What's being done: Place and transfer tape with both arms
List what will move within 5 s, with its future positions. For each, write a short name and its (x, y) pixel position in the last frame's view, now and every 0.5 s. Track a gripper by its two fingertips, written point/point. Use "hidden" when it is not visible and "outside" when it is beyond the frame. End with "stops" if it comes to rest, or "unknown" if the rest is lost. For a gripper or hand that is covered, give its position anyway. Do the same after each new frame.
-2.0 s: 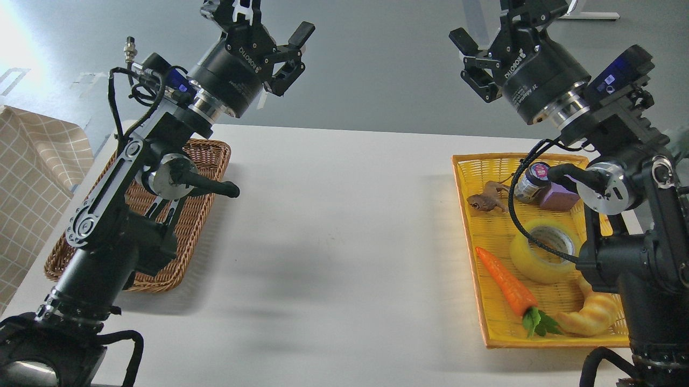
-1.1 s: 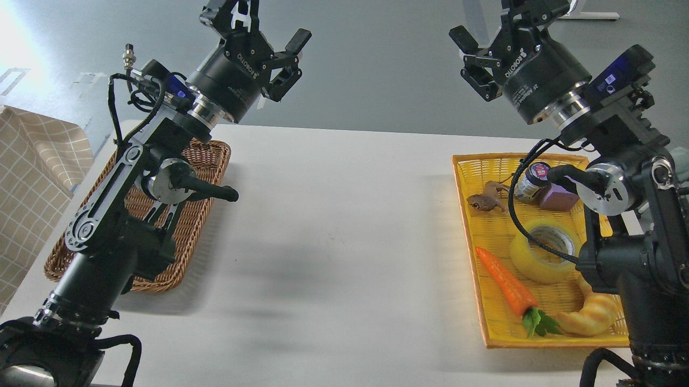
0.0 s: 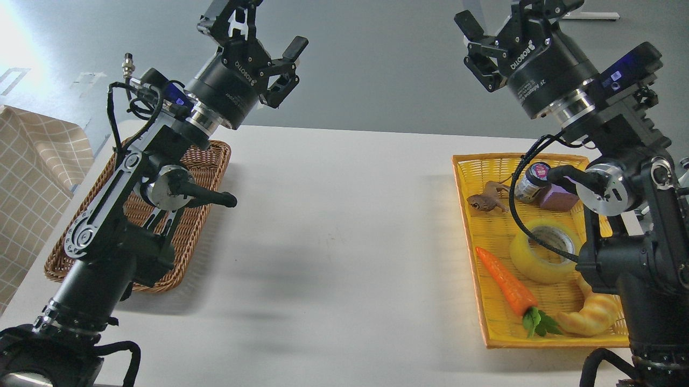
robot's left gripper: outside/(300, 35) outside/(301, 35) outside/(300, 36) outside/(293, 31) outside/(289, 27) outside/(288, 34) outside/(286, 33) outside/(289, 39) outside/(288, 42) outside/(288, 44) (249, 10)/(283, 58)
robot's right gripper: outside/(462, 9) outside/(466, 7) outside/(461, 5) outside/(460, 9) outside outside/(530, 24) outside/(570, 16) outside/(635, 18) outside (685, 84)/outside (646, 136)/outside

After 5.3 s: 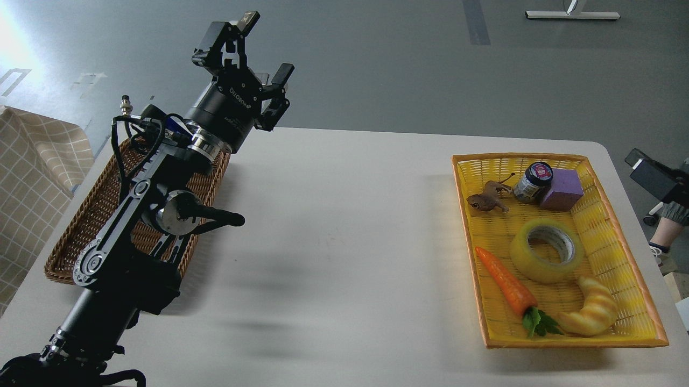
robot's left gripper: (253, 15)/(286, 62) (255, 18)/(287, 66) (254, 20)/(287, 67) (255, 20)/(287, 67) (248, 20)/(281, 66) (247, 28)/(280, 73) (247, 22)/(280, 68) stops
robot's right gripper: (631, 153)/(676, 168) (628, 175)/(671, 192) (636, 179)/(682, 195) (619, 186)/(668, 194) (578, 195)/(624, 197) (572, 204)/(616, 206) (554, 216)/(592, 220) (560, 228)/(601, 232) (554, 237)/(590, 239) (554, 235)/(586, 237) (555, 236)/(582, 238)

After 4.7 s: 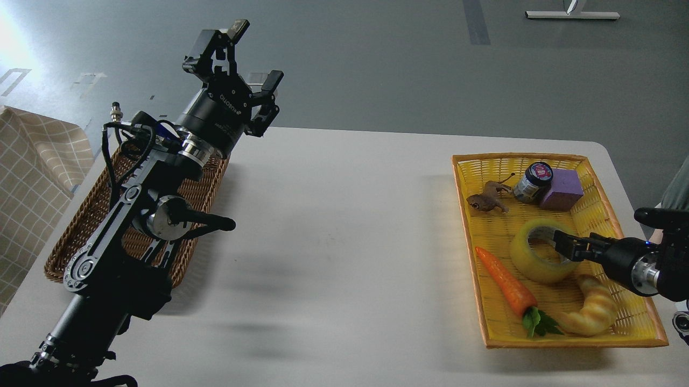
yellow tape roll: (545, 250) (545, 250) (545, 250) (547, 243) (552, 223) (555, 176) (481, 114) (376, 140) (342, 195) (339, 217) (342, 225)
robot's left gripper: (243, 23)/(276, 69) (243, 23)/(276, 69) (244, 26)/(276, 72) (244, 26)/(276, 72) (243, 28)/(275, 74) (243, 29)/(275, 74) (242, 29)/(274, 75) (234, 26)/(267, 71) (224, 21)/(259, 66) (219, 19)/(255, 65) (215, 23)/(251, 68)
robot's right gripper: (554, 235)/(586, 238) (557, 236)/(579, 238) (561, 239)/(577, 240) (563, 239)/(571, 240) (563, 239)/(568, 239) (583, 170)/(589, 170) (514, 99)/(520, 98) (393, 127)/(399, 126) (358, 178)/(362, 176) (351, 204)/(356, 202) (348, 215)/(372, 206)

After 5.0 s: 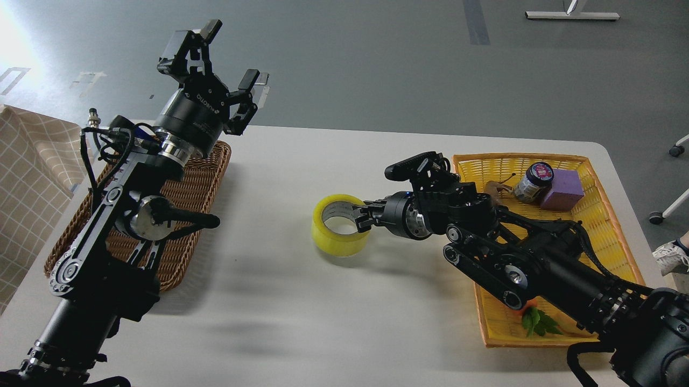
robot's left gripper: (215, 23)/(251, 68) (207, 20)/(243, 66) (205, 21)/(242, 66) (211, 21)/(246, 67) (206, 11)/(243, 57) (217, 9)/(250, 56) (223, 13)/(252, 57) (236, 7)/(263, 51) (290, 28)/(287, 60) (343, 103)/(306, 111) (336, 158)/(296, 157)
robot's right gripper: (348, 216)/(373, 206) (352, 199)/(387, 189) (357, 101)/(396, 104) (438, 36)/(454, 69) outside/(500, 43) outside/(529, 19) outside/(530, 2) outside outside outside outside

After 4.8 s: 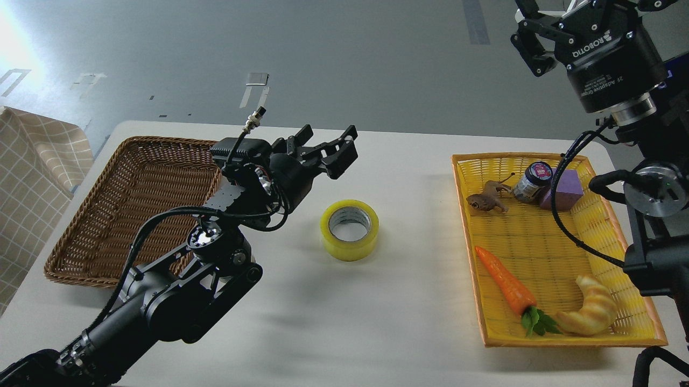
yellow tape roll: (350, 230) (350, 230) (350, 230) (350, 230) (350, 230) (350, 230) (351, 230) (350, 231) (350, 221) (357, 198) (328, 149)
robot's left gripper: (354, 138)/(313, 136) (326, 176)/(287, 175) (342, 193)/(303, 189) (352, 205)/(313, 198) (358, 212)/(319, 204) (360, 215)/(322, 204) (357, 215)/(330, 206) (343, 219)/(330, 214) (335, 212)/(331, 211) (347, 188)/(344, 187) (314, 123)/(312, 122)
robot's right gripper: outside outside outside outside outside/(517, 0) outside/(516, 10) outside/(517, 15) outside/(516, 26) outside/(515, 31) stops

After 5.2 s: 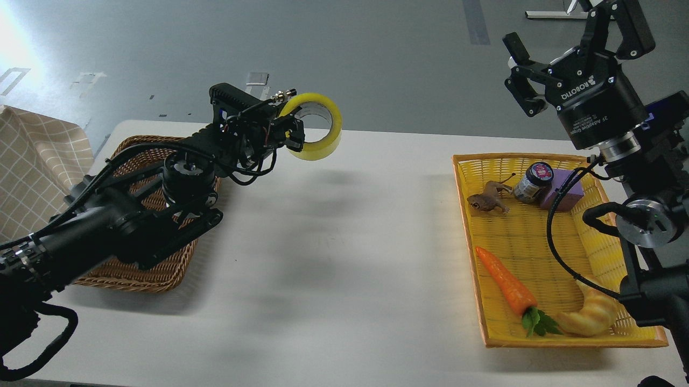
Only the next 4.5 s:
yellow tape roll: (311, 127) (225, 121) (161, 144) (136, 179) (132, 192) (140, 199) stops
robot's left gripper: (289, 107)/(286, 106) (213, 104)/(209, 102) (147, 125)/(140, 121) (117, 162)/(108, 157) (113, 179)/(102, 174) (131, 185)/(111, 178) (149, 179)/(112, 165) (187, 118)/(157, 123) (232, 65)/(221, 89) outside/(292, 47)
robot's right gripper: outside/(512, 30) outside/(507, 33) outside/(506, 35) outside/(497, 45) (556, 2)/(497, 53) (549, 8)/(492, 60) (549, 14)/(493, 65) (555, 4)/(498, 57) outside/(497, 48) outside/(491, 36)

